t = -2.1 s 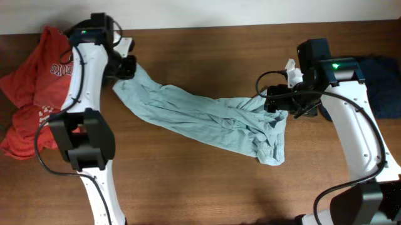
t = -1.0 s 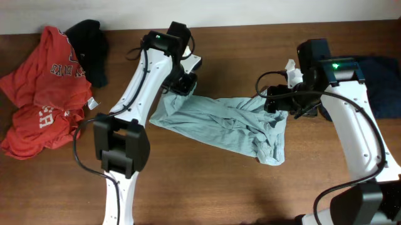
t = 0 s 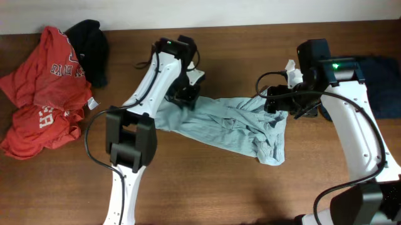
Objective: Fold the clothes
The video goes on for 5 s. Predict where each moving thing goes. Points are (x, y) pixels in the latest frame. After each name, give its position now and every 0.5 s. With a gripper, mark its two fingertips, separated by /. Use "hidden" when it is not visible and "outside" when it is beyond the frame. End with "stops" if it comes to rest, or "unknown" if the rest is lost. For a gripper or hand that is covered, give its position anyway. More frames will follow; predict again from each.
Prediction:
light blue shirt: (226, 124) (225, 123) (224, 123) (224, 123) (224, 123) (231, 125) (238, 126) (226, 122) (212, 119) (202, 118) (192, 117)
robot's left gripper: (184, 106)/(194, 109) (188, 107)/(203, 112) (195, 93)/(211, 98) (168, 45)/(193, 50) (163, 50)/(188, 55) (160, 51)/(186, 56) (151, 46)/(178, 51) (115, 41)/(145, 41) (106, 43)/(136, 42) stops
robot's right gripper: (265, 108)/(291, 111) (265, 108)/(291, 111) (268, 107)/(293, 112) (265, 124)/(287, 132) (265, 131)/(285, 138) (273, 134)/(278, 136) (294, 128)/(298, 130) (252, 118)/(256, 118) (215, 105)/(219, 104) (191, 97)/(195, 96) (176, 107)/(180, 106)

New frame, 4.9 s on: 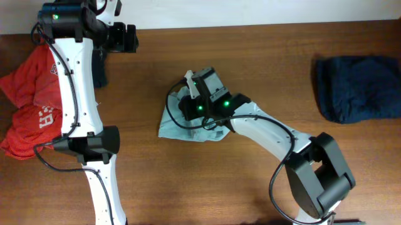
light blue shirt: (194, 117) (185, 118) (179, 120) (180, 121) (179, 121) (176, 121) (173, 121) stops
robot's left gripper: (106, 45)/(136, 44) (106, 45)/(136, 44) (101, 44)/(131, 42) (86, 43)/(117, 40) (77, 46)/(108, 40) (78, 47)/(108, 41) (78, 47)/(108, 41) (79, 47)/(109, 41) (89, 53)/(118, 47) (129, 63)/(143, 63) (138, 82)/(149, 82)
robot's right gripper: (178, 106)/(183, 105) (151, 120)/(169, 112) (151, 125)/(175, 115) (176, 115)/(185, 113) (183, 119)/(190, 117) (184, 117)/(185, 117) (154, 117)/(157, 116) (157, 123)/(174, 116) (171, 96)/(191, 91) (190, 77)/(208, 75) (186, 90)/(203, 88)

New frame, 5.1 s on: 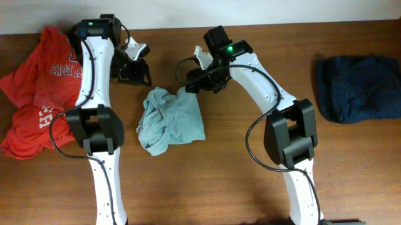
light blue shirt: (170, 121) (170, 121) (170, 121) (170, 118) (171, 113) (172, 111) stops
robot's left gripper: (141, 84)/(151, 84) (147, 98)/(151, 99) (149, 99)/(151, 99) (150, 94)/(150, 94) (145, 80)/(145, 80) (132, 87)/(144, 87) (115, 74)/(130, 74) (141, 116)/(151, 116) (132, 114)/(147, 112) (140, 126)/(148, 125) (142, 130)/(149, 129)
robot's right gripper: (186, 90)/(203, 88) (185, 90)/(202, 87) (186, 88)/(199, 86) (192, 90)/(193, 90) (203, 86)/(206, 86) (201, 87)/(224, 86) (213, 89)/(241, 88) (205, 117)/(232, 114) (190, 117)/(215, 113) (189, 120)/(208, 118) (189, 120)/(207, 119)

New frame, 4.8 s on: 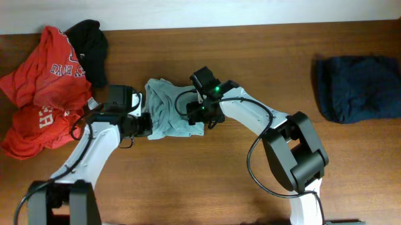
light blue shirt: (173, 110) (173, 110) (173, 111) (173, 110) (174, 109) (170, 109) (164, 109) (162, 109) (162, 109) (162, 109) (150, 111)
robot's left gripper: (141, 127)/(148, 126) (145, 130)/(151, 129) (147, 130)/(154, 131) (152, 133)/(152, 133) (140, 124)/(140, 124) (123, 120)/(123, 120) (107, 114)/(136, 117) (83, 104)/(115, 101) (74, 105)/(107, 98) (74, 105)/(107, 98) (77, 104)/(110, 97)
robot's right gripper: (189, 120)/(207, 119) (189, 120)/(208, 119) (189, 120)/(208, 119) (196, 121)/(202, 121) (198, 122)/(202, 122) (200, 122)/(207, 122) (193, 115)/(211, 115) (194, 102)/(214, 103) (189, 107)/(209, 110) (179, 107)/(199, 113) (167, 119)/(171, 121)

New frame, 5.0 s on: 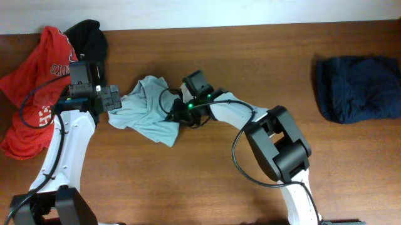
light blue shirt: (150, 111) (175, 94) (228, 75) (280, 50) (324, 43) (362, 51) (376, 62) (373, 75) (371, 87) (371, 93) (372, 94)
robot's left gripper: (77, 104)/(110, 97) (80, 103)/(112, 97) (83, 102)/(114, 96) (84, 102)/(115, 96) (84, 102)/(115, 96) (87, 100)/(118, 94) (87, 100)/(119, 94) (87, 100)/(119, 94) (90, 99)/(121, 93) stops
robot's right gripper: (167, 119)/(171, 121) (196, 99)/(197, 99) (248, 69)/(249, 69) (293, 41)/(294, 42) (356, 45)/(357, 45) outside (389, 54)/(390, 55) (372, 88)/(373, 90) (374, 104)/(387, 131) (375, 109)/(389, 137) outside

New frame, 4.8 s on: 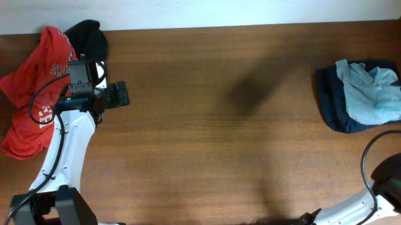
robot's left gripper: (90, 98)/(121, 92) (90, 98)/(121, 92) (90, 97)/(121, 91) (90, 95)/(121, 89) (68, 69)/(104, 61) (69, 77)/(105, 70) (69, 79)/(106, 71) (71, 83)/(107, 75) stops
robot's right gripper: (396, 83)/outside outside (389, 107)/(390, 108) (398, 79)/(400, 83) (379, 14)/outside (265, 51)/(297, 34) (245, 75)/(274, 57) (270, 47)/(311, 32) (288, 96)/(327, 81) (272, 139)/(304, 126) (270, 144)/(302, 132)

